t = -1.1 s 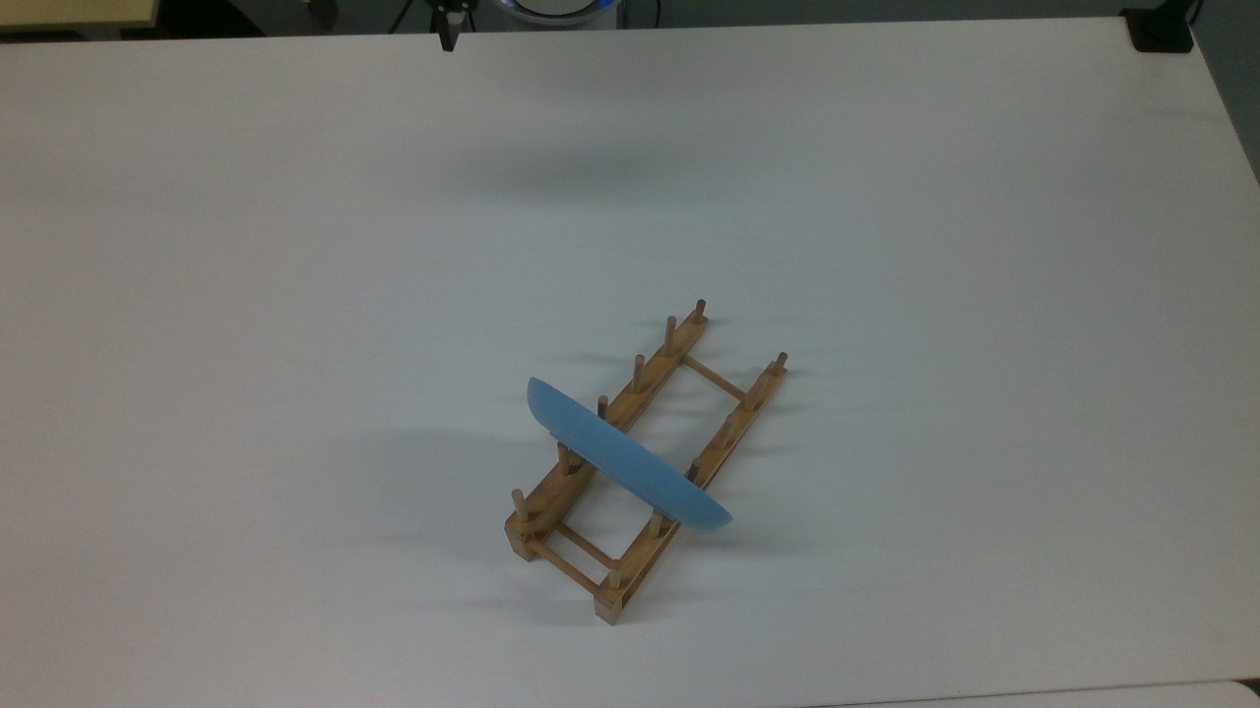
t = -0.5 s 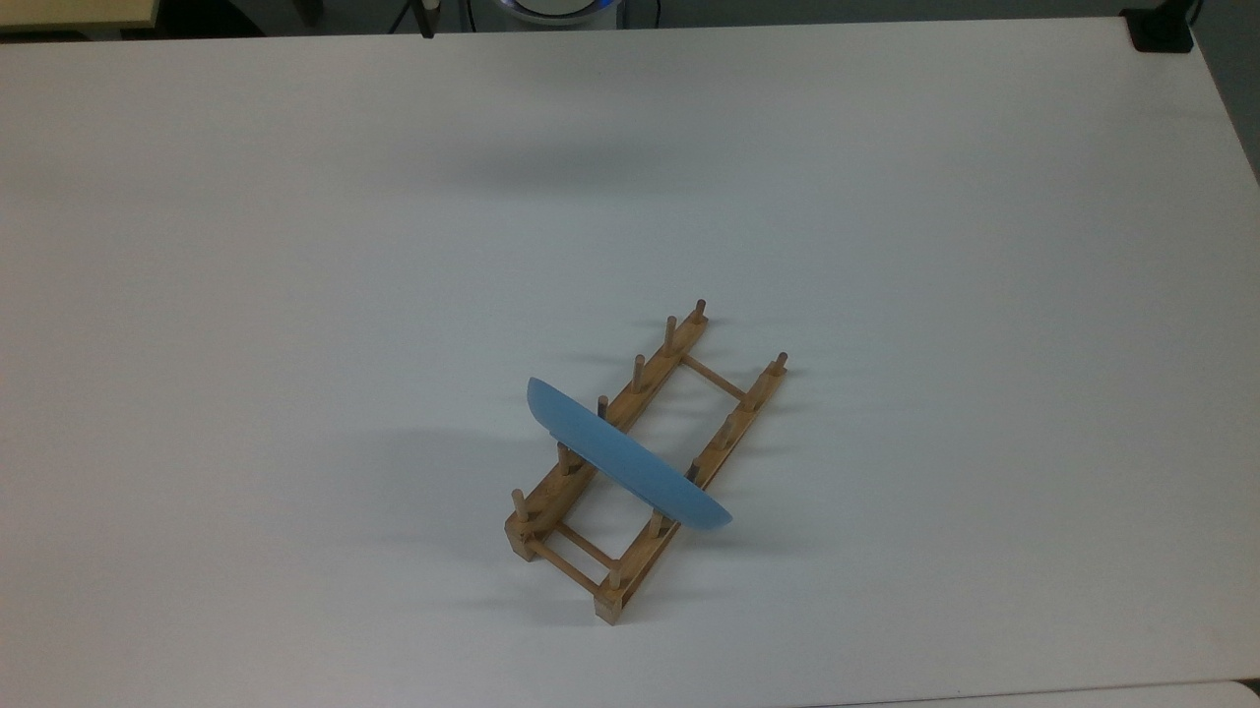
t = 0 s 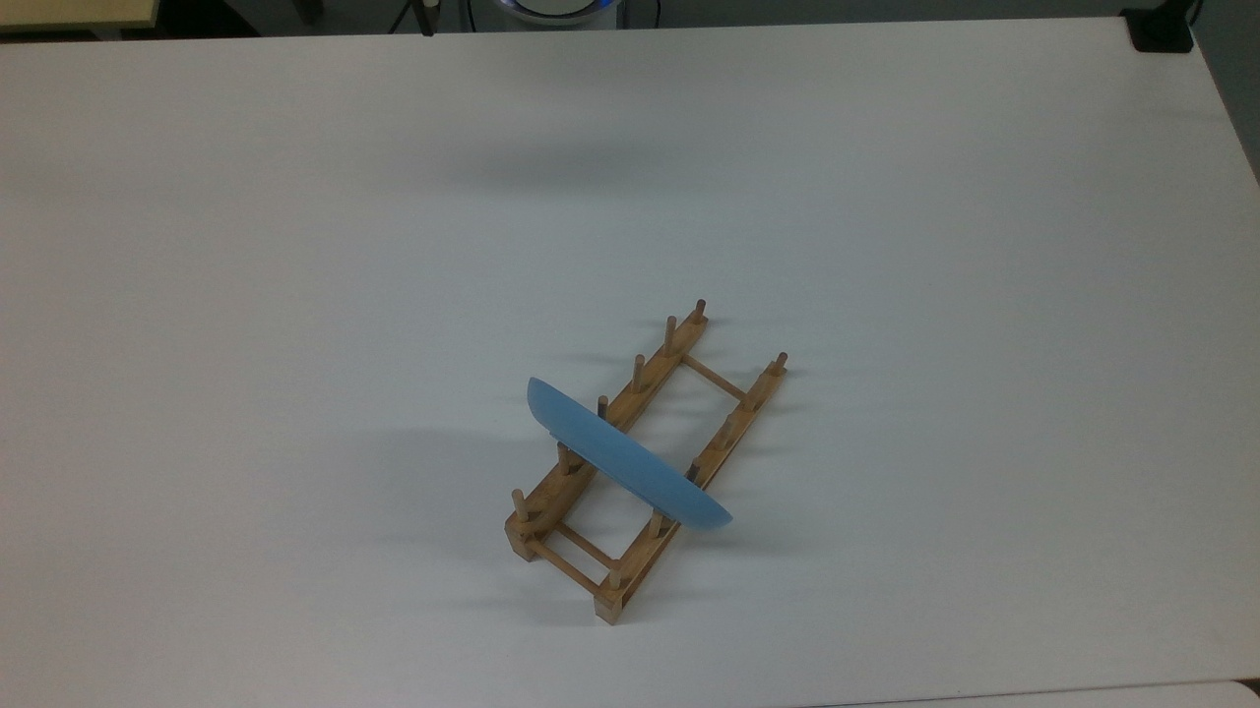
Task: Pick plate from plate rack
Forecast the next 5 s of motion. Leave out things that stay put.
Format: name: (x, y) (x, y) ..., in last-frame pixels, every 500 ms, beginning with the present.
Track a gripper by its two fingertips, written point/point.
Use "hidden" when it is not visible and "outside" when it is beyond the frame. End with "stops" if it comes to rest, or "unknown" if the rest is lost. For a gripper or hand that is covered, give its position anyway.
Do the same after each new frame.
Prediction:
blue plate: (630, 454) (630, 454) (630, 454) (630, 454) (630, 454) (630, 454) (630, 454) (630, 454) (638, 463) (663, 481) (667, 461)
gripper: (317, 21)/(425, 31) (320, 32)/(428, 41) (352, 58)/(461, 63) (364, 116)/(482, 118) (398, 160)/(530, 165) (504, 331)/(602, 326) (544, 387)/(623, 384) (551, 435)/(617, 434) (583, 445)/(607, 444) (589, 446)/(597, 446) (582, 418)/(591, 418)

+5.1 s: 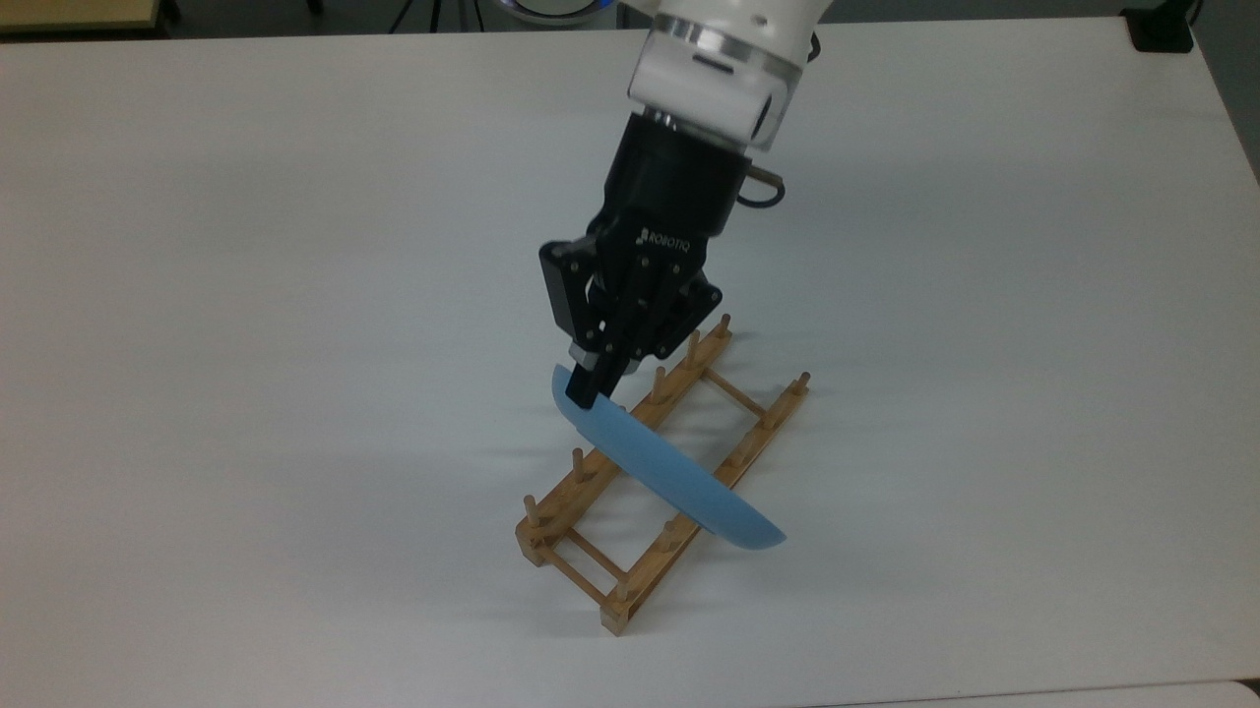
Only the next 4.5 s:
blue plate: (667, 458) (578, 396) (499, 334) (472, 284) (423, 264) (442, 293) stops
gripper: (580, 407)/(589, 408) (437, 290)/(449, 294) (373, 263)/(382, 265) (344, 233)/(350, 234) (328, 247)/(334, 247) (351, 282)/(357, 281) (327, 282)/(356, 280) (297, 272)/(377, 270) (336, 163)/(437, 173) (386, 106)/(489, 127)

